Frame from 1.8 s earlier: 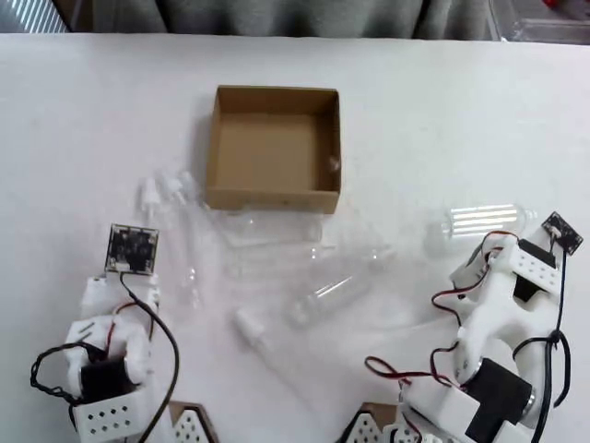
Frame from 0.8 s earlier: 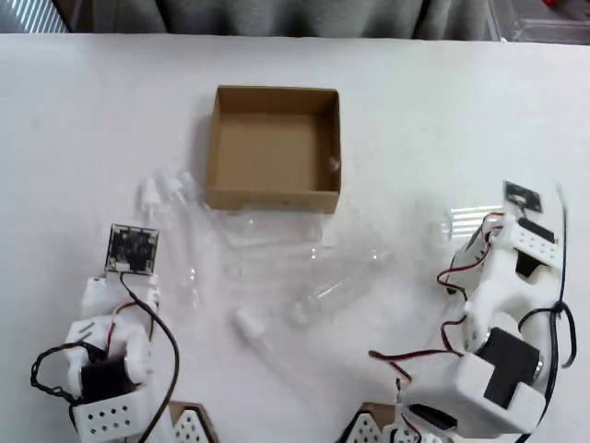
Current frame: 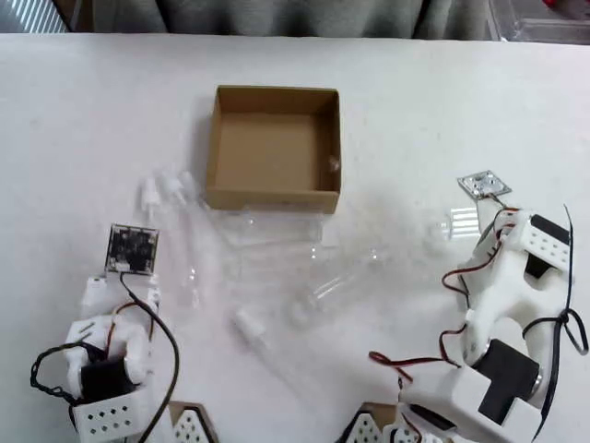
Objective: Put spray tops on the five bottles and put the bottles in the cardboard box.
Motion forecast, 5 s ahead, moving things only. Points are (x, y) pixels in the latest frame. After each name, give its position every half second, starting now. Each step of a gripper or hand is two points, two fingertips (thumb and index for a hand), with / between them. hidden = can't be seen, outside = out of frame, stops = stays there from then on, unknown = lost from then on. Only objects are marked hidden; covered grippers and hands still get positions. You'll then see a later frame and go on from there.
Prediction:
clear plastic bottle: (183, 258) (183, 258) (183, 258) (183, 258) (183, 258) (183, 258) (183, 258) (183, 258) (185, 258) (179, 260) (119, 265)
left gripper: (132, 297)/(143, 298) (132, 297)/(143, 298) (132, 297)/(143, 298) (129, 295)/(140, 296) (114, 282)/(127, 283) (107, 242)/(140, 246) (137, 243)/(184, 249) (148, 250)/(201, 253) (159, 262)/(217, 266) (158, 262)/(202, 268) (99, 265)/(149, 253)
right gripper: (464, 299)/(488, 295) (462, 303)/(483, 292) (454, 312)/(473, 298) (444, 323)/(462, 306) (441, 321)/(458, 310) stops

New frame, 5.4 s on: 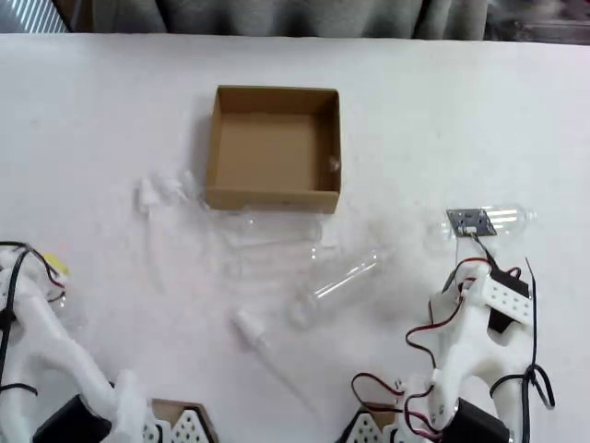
clear plastic bottle: (52, 289) (55, 293) (52, 295) (49, 297) (49, 297) (57, 279) (79, 269) (88, 260) (80, 267) (77, 281) (80, 288)
left gripper: (26, 291)/(67, 270) (28, 296)/(87, 268) (20, 302)/(71, 275) (33, 325)/(67, 312) (41, 327)/(76, 319) (53, 306)/(90, 318) (81, 288)/(115, 314) (87, 263)/(120, 296) (86, 251)/(111, 301) (88, 260)/(97, 323) (88, 265)/(94, 324)

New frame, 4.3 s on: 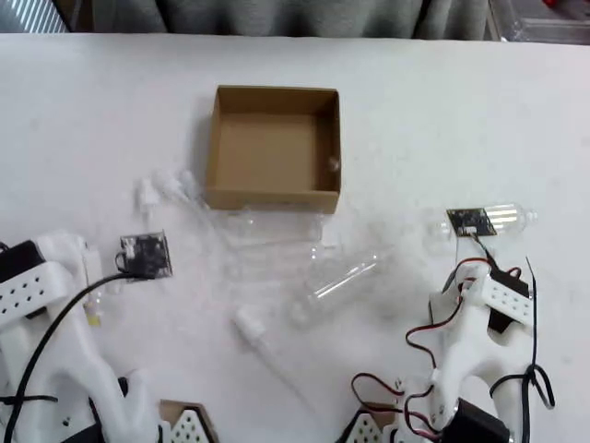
clear plastic bottle: (76, 279) (79, 285) (82, 292) (82, 290) (84, 287) (97, 276) (111, 243) (125, 202) (149, 192) (211, 223) (212, 220)
left gripper: (88, 258)/(98, 322) (88, 263)/(95, 323) (88, 268)/(92, 325) (88, 266)/(100, 323) (89, 264)/(116, 317) (83, 262)/(134, 277) (88, 228)/(147, 226) (101, 173)/(164, 176) (125, 166)/(183, 163) (191, 203)/(244, 212) (192, 199)/(247, 207)
right gripper: (441, 321)/(458, 310) (441, 321)/(458, 310) (441, 321)/(458, 310) (441, 321)/(458, 310) (441, 321)/(458, 310) (441, 321)/(458, 310) (441, 321)/(458, 310) (441, 321)/(458, 310) (440, 321)/(457, 310) (441, 315)/(459, 304) (454, 227)/(476, 220)

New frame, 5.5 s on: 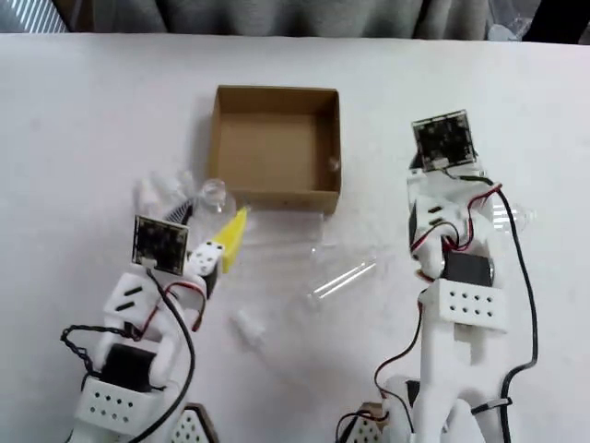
clear plastic bottle: (212, 221) (213, 221) (239, 234) (239, 234) (239, 234) (239, 236) stops
white spray top with tube: (425, 168) (360, 104) (311, 102) (287, 110) (264, 117) (256, 124) (253, 131) (251, 147) (239, 173) (248, 194) (246, 195)
left gripper: (193, 199)/(247, 207) (194, 199)/(248, 208) (219, 213)/(271, 228) (219, 213)/(271, 228) (219, 213)/(271, 228) (219, 213)/(270, 231) (219, 213)/(267, 234) (218, 213)/(264, 236) (218, 213)/(258, 242) (218, 213)/(258, 242) (219, 213)/(262, 236)
right gripper: (418, 155)/(442, 150) (347, 92)/(376, 88) (294, 93)/(335, 83) (271, 101)/(309, 89) (247, 109)/(283, 95) (239, 116)/(275, 102) (236, 127)/(270, 113) (236, 143)/(267, 128) (224, 172)/(251, 156) (234, 188)/(277, 162) (246, 173)/(275, 157)

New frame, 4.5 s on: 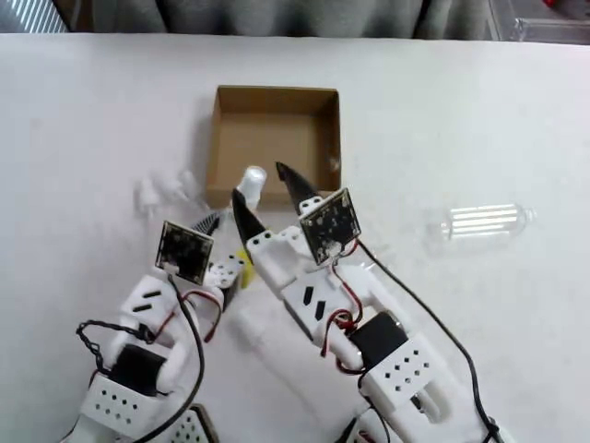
clear plastic bottle: (234, 241) (236, 239) (237, 237) (230, 232) (217, 225) (224, 214) (236, 202) (245, 198) (251, 205) (209, 141) (217, 114)
white spray top with tube: (248, 194) (246, 195) (243, 196) (233, 193) (218, 186) (220, 172) (227, 156) (230, 156) (226, 180) (184, 117) (196, 85)
left gripper: (218, 213)/(258, 242) (219, 213)/(262, 236) (219, 213)/(267, 231) (211, 209)/(262, 222) (197, 202)/(250, 211) (201, 192)/(256, 199) (209, 182)/(265, 187) (214, 178)/(273, 184) (214, 184)/(277, 193) (175, 126)/(234, 124) (188, 99)/(239, 96)
right gripper: (234, 188)/(277, 162) (246, 173)/(275, 157) (259, 158)/(273, 152) (273, 172)/(281, 170) (288, 204)/(297, 202) (268, 223)/(277, 219) (238, 238)/(248, 231) (224, 245)/(234, 237) (234, 240)/(243, 232) (246, 230)/(253, 225) (254, 225)/(260, 221)

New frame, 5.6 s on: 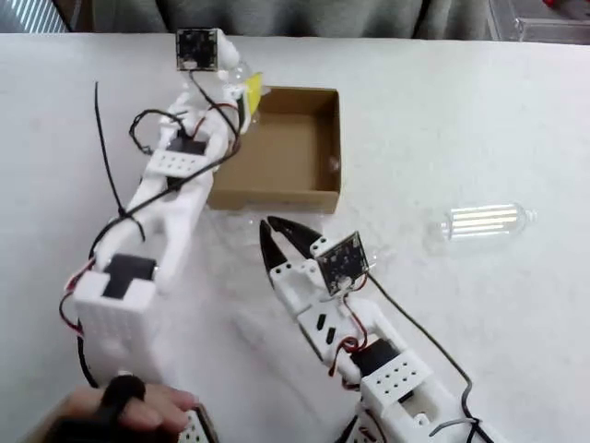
clear plastic bottle: (241, 91) (239, 94) (238, 97) (237, 98) stops
white spray top with tube: (228, 57) (228, 61) (228, 64) stops
left gripper: (218, 76)/(261, 73) (216, 78)/(259, 76) (215, 80)/(257, 78) (215, 81)/(257, 80) (215, 82)/(257, 81) (215, 82)/(257, 81) (215, 82)/(264, 84) (213, 84)/(265, 88) (207, 82)/(261, 87) (206, 97)/(258, 106) (212, 124)/(265, 137)
human hand: (159, 420)/(185, 424) (174, 410)/(191, 404) (189, 399)/(198, 385) (183, 393)/(196, 389) (163, 389)/(190, 409) (142, 385)/(184, 429) (135, 380)/(180, 432) (129, 382)/(173, 437) (118, 398)/(154, 440) (115, 422)/(129, 441) outside

